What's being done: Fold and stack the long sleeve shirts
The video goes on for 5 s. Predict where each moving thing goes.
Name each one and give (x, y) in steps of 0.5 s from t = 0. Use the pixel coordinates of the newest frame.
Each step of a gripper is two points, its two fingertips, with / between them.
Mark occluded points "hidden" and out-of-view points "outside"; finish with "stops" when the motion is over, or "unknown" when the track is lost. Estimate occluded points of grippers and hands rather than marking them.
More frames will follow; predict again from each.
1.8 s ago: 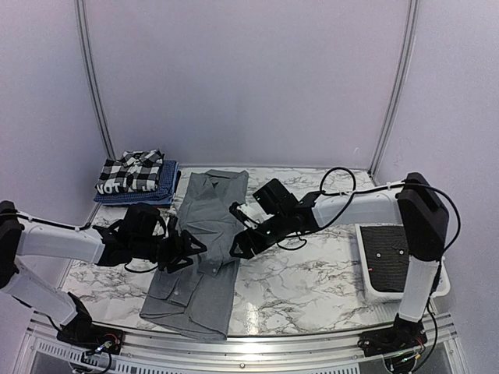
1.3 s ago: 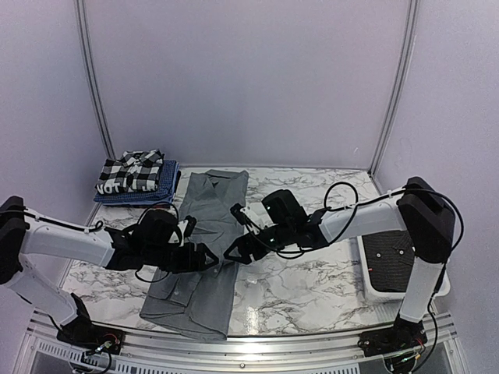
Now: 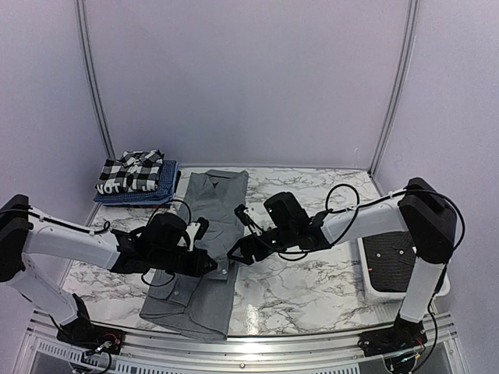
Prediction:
robot's left gripper: (215, 265)/(215, 265) (203, 266)/(203, 266) (195, 260)/(195, 260) (187, 276)/(192, 270) (186, 278)/(193, 270) (188, 285)/(195, 278) (191, 281)/(191, 281) (190, 282)/(190, 282) (192, 261)/(192, 261) (197, 223)/(197, 223) (199, 225)/(199, 225)
robot's right gripper: (228, 256)/(243, 249) (227, 252)/(243, 246) (224, 260)/(240, 254) (219, 270)/(231, 266) (219, 280)/(232, 276) (216, 277)/(223, 274) (217, 279)/(217, 279) (222, 288)/(222, 288) (224, 294)/(232, 293) (224, 217)/(234, 218) (222, 208)/(228, 210)

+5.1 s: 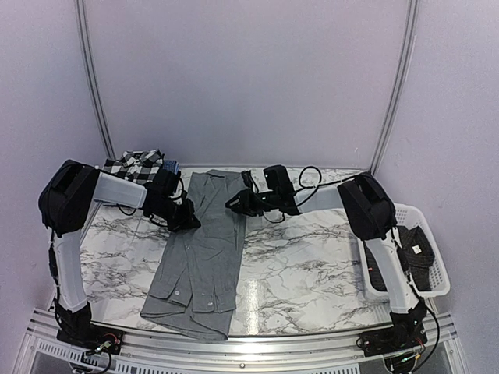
gray long sleeve shirt: (201, 255) (203, 255) (203, 255) (203, 255) (209, 254) (214, 254) (222, 252) stops
robot's left gripper: (199, 225)/(199, 225) (199, 225)/(199, 225) (197, 208)/(199, 207) (168, 231)/(170, 230) (156, 259)/(158, 258) (159, 265)/(162, 265) (174, 258)/(177, 258) (175, 269)/(180, 268) (173, 288)/(181, 285) (174, 292)/(182, 289) (179, 293)/(186, 291)
robot's right gripper: (228, 205)/(233, 208) (235, 183)/(239, 187) (239, 183)/(244, 188) (234, 161)/(241, 166) (217, 237)/(225, 240) (237, 243)/(243, 247) (250, 234)/(257, 237) (249, 233)/(259, 235) (260, 276)/(271, 277) (265, 291)/(275, 292) (264, 294)/(272, 296)

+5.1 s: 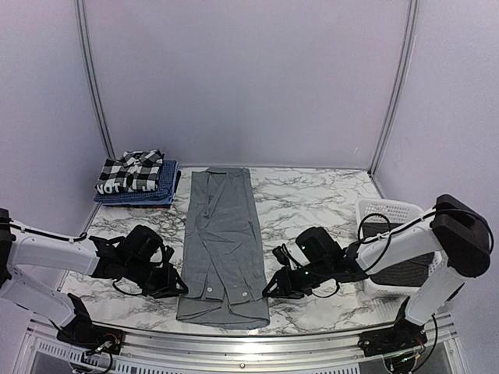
gray long sleeve shirt: (223, 252) (223, 252) (223, 250) (221, 239) (221, 214) (221, 208) (222, 214) (223, 229) (224, 225) stops
robot's left gripper: (180, 294)/(187, 291) (184, 295)/(189, 293) (187, 296)/(187, 296) (190, 263)/(190, 263) (191, 227)/(191, 227) (191, 224)/(191, 224) (194, 242)/(194, 242) (188, 255)/(189, 255) (184, 243)/(198, 229) (182, 239)/(198, 229) (195, 265)/(205, 264)
robot's right gripper: (263, 294)/(271, 296) (260, 296)/(266, 297) (259, 294)/(259, 294) (252, 264)/(252, 264) (250, 218)/(250, 218) (248, 215)/(248, 215) (255, 231)/(255, 231) (255, 242)/(259, 244) (246, 222)/(261, 228) (250, 221)/(265, 230) (250, 224)/(266, 233)

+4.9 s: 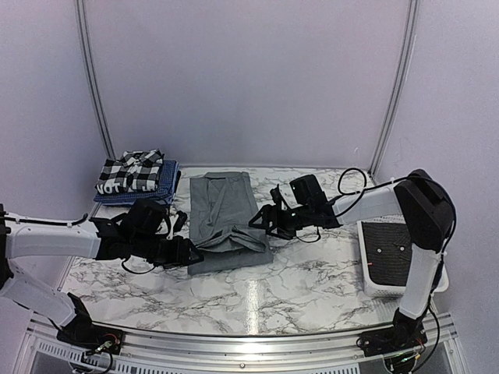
robot's left gripper: (191, 260)/(203, 258) (212, 257)/(221, 256) (214, 225)/(224, 223) (210, 215)/(219, 213) (200, 220)/(203, 219) (202, 227)/(205, 226) (203, 217)/(206, 216) (192, 224)/(196, 223) (194, 249)/(198, 247) (190, 260)/(194, 258) (185, 266)/(190, 263)
robot's right gripper: (250, 224)/(266, 232) (249, 225)/(266, 233) (249, 221)/(266, 229) (240, 217)/(252, 219) (237, 221)/(242, 222) (250, 225)/(255, 227) (245, 207)/(249, 209) (255, 219)/(260, 222) (251, 216)/(257, 218) (261, 266)/(267, 267) (274, 274)/(281, 276)

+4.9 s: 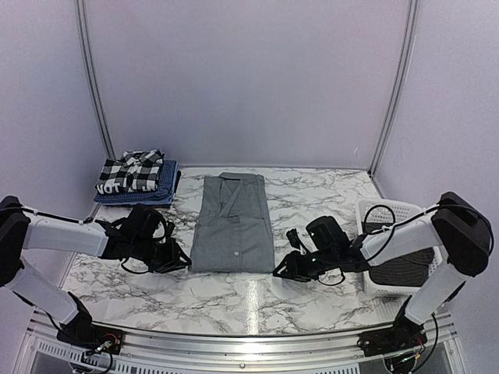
gray long sleeve shirt: (233, 225) (233, 225) (233, 225) (233, 227) (232, 232) (231, 233) (232, 222) (233, 213) (234, 210) stops
robot's left gripper: (185, 265)/(191, 263) (185, 268)/(191, 265) (188, 271)/(193, 269) (193, 271)/(195, 270) (196, 263)/(196, 263) (185, 256)/(185, 256) (200, 191)/(200, 191) (204, 200)/(204, 200) (204, 186)/(204, 186) (196, 182)/(210, 172) (209, 196)/(216, 192)
robot's right gripper: (273, 273)/(281, 275) (271, 272)/(278, 274) (269, 270)/(275, 272) (273, 271)/(273, 271) (272, 262)/(272, 262) (273, 261)/(273, 261) (254, 188)/(254, 188) (261, 192)/(261, 192) (269, 181)/(269, 181) (268, 176)/(278, 181) (237, 183)/(246, 187)

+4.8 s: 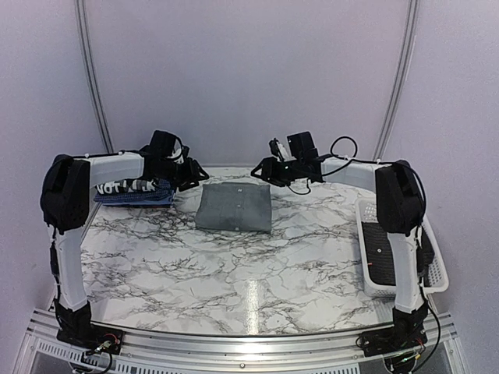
gray long sleeve shirt: (235, 207) (235, 208) (235, 208) (235, 209) (235, 210) (235, 210) (231, 225) (220, 237) (209, 248) stops
robot's left gripper: (199, 184)/(208, 177) (216, 220)/(221, 218) (207, 217)/(212, 214) (193, 219)/(201, 215) (194, 221)/(202, 217) (201, 223)/(202, 223) (197, 248)/(197, 248) (173, 261)/(173, 261) (169, 259)/(169, 259) (167, 256)/(167, 256) (166, 246)/(166, 246)
robot's right gripper: (251, 175)/(261, 179) (232, 203)/(241, 208) (236, 211)/(245, 215) (230, 209)/(235, 211) (235, 224)/(240, 226) (239, 221)/(244, 223) (252, 220)/(258, 221) (231, 225)/(236, 225) (228, 229)/(231, 230) (237, 224)/(241, 226) (233, 225)/(237, 225)

